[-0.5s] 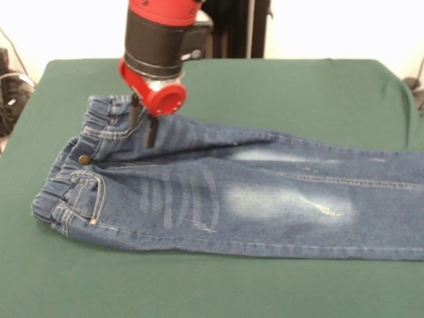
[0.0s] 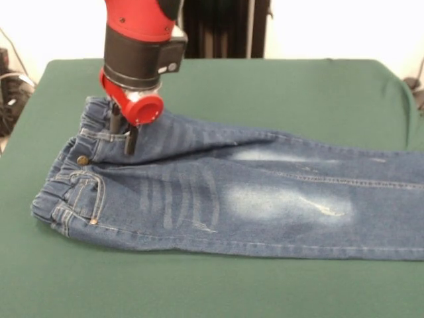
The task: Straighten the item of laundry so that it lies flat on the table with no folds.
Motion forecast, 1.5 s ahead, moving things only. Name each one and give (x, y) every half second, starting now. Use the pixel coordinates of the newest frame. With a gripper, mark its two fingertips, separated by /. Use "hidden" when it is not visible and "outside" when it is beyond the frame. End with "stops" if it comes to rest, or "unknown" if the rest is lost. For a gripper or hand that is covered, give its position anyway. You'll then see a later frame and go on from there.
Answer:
robot gripper: (114, 133)/(129, 154) (122, 119)/(138, 141) (115, 74)/(129, 98) (103, 49)/(117, 75)

